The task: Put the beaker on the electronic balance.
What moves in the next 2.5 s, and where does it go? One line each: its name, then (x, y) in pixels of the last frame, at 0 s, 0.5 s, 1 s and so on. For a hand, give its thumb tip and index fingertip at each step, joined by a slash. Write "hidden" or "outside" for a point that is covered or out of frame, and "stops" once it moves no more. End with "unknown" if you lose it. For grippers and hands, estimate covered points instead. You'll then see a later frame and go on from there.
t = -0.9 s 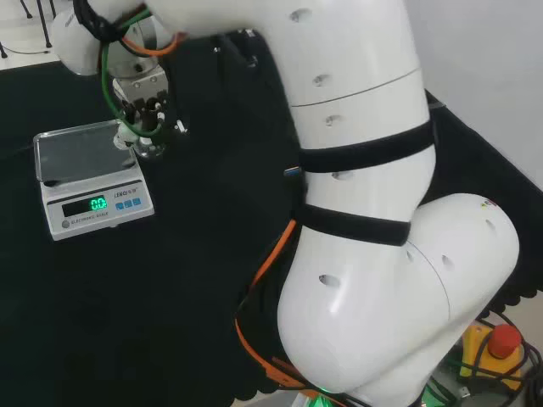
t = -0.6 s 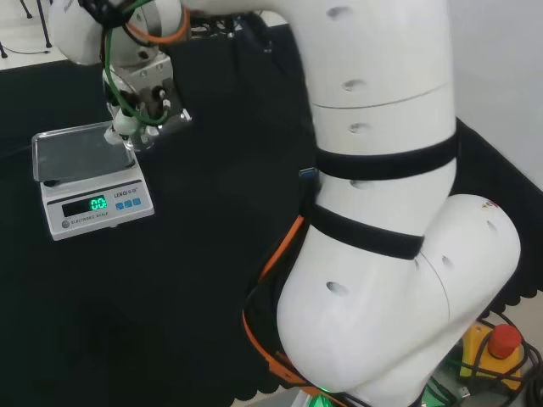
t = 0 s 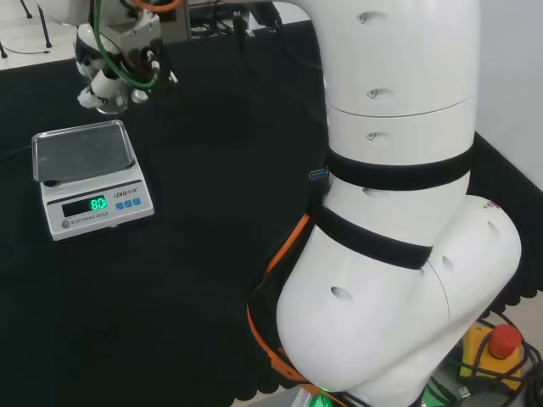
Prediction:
clear glass beaker: (109, 93) (88, 103) (80, 120) (80, 131) (81, 143) (81, 154)
five-fingered robot hand: (86, 99)/(105, 83) (65, 110)/(84, 92) (57, 126)/(76, 109) (56, 138)/(72, 115) (56, 150)/(68, 121) (55, 162)/(64, 126)

